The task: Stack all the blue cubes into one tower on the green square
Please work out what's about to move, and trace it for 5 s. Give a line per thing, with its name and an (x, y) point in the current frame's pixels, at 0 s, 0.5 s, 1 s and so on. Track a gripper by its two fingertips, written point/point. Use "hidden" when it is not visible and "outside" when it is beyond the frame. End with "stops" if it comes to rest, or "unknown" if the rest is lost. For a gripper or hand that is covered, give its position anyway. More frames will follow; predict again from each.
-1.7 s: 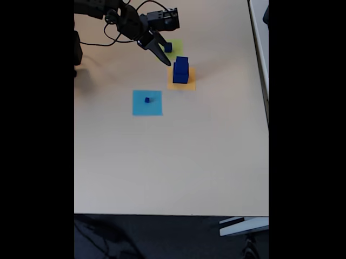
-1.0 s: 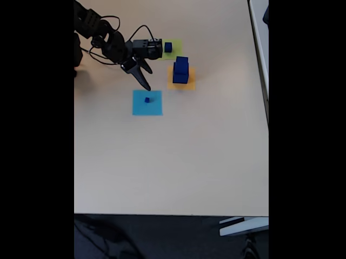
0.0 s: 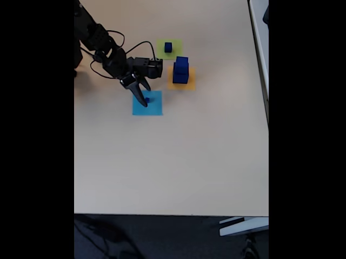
gripper: (151, 91)/(149, 107) (151, 91)/(149, 106) (154, 92)/(152, 107) (152, 95)/(149, 109) (152, 96)/(150, 104) (151, 97)/(150, 104) (151, 97)/(150, 102) (150, 97)/(150, 99) (149, 97)/(149, 98) (152, 92)/(152, 93) (175, 59)/(175, 60)

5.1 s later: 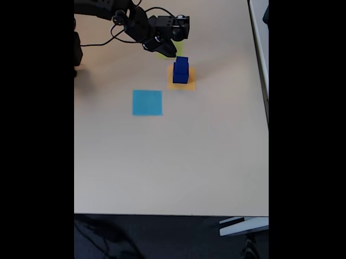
tiny blue cube: hidden hidden (173, 38) (171, 40) (170, 42) (169, 43) (168, 44) (168, 44) (168, 44) (168, 44) hidden
gripper: (178, 52)/(178, 54) (179, 39)/(179, 40) (178, 37)/(178, 38) (176, 39)/(176, 40) (175, 41)/(175, 42) (173, 42)/(173, 43) (174, 43)/(174, 44) (174, 43)/(174, 47) (184, 32)/(185, 37) (192, 32)/(194, 45) (184, 51)/(186, 68)

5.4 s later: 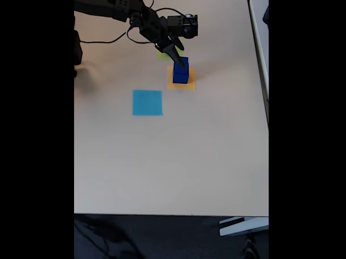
medium-large blue cube: (182, 65) (182, 65) (181, 63) (181, 61) (181, 60) (178, 62) (170, 69) (157, 82) (153, 89) (151, 92) (150, 94)
gripper: (186, 50)/(187, 67) (185, 54)/(186, 70) (185, 55)/(186, 69) (185, 56)/(185, 64) (184, 56)/(184, 64) (181, 55)/(183, 62) (174, 66)/(175, 73) (159, 77)/(158, 84) (156, 85)/(155, 92) (154, 89)/(153, 96) (153, 91)/(151, 98)

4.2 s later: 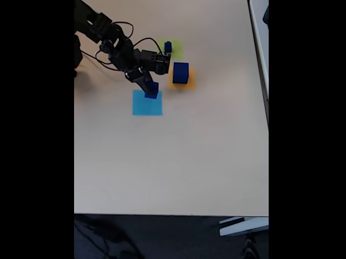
gripper: (155, 86)/(154, 93) (153, 90)/(152, 97) (152, 92)/(150, 99) (154, 91)/(152, 98) (155, 88)/(153, 95) (153, 90)/(151, 97) (154, 91)/(151, 99) (157, 89)/(154, 101) (172, 69)/(170, 82) (180, 45)/(178, 60) (177, 32)/(176, 46)

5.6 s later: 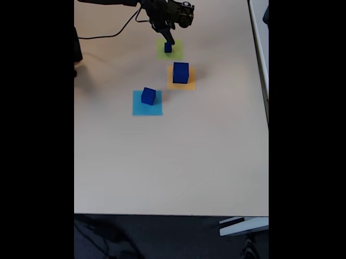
tiny blue cube: (168, 44) (168, 44) (168, 44) (168, 44) (168, 44) (168, 44) (168, 43) (168, 43) (167, 46) (171, 48) (176, 59)
gripper: (177, 31)/(176, 43) (176, 34)/(176, 46) (174, 37)/(173, 46) (174, 38)/(174, 46) (171, 41)/(171, 49) (171, 42)/(171, 47) (171, 42)/(171, 44) (171, 42)/(171, 43) (171, 44)/(171, 46) (174, 46)/(174, 47) (178, 59)/(178, 60)

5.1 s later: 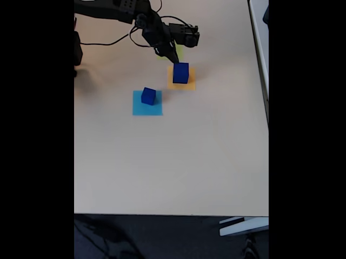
tiny blue cube: (177, 60) (179, 61) (180, 62) (182, 63) (182, 65) (183, 67) stops
gripper: (179, 60)/(180, 61) (183, 67)/(183, 68) (186, 63)/(186, 64) (185, 62)/(186, 63) (185, 64)/(185, 65) (185, 64)/(185, 67) (189, 56)/(189, 67) (193, 31)/(193, 48) (186, 32)/(186, 49) (177, 41)/(177, 54) (176, 42)/(176, 52)

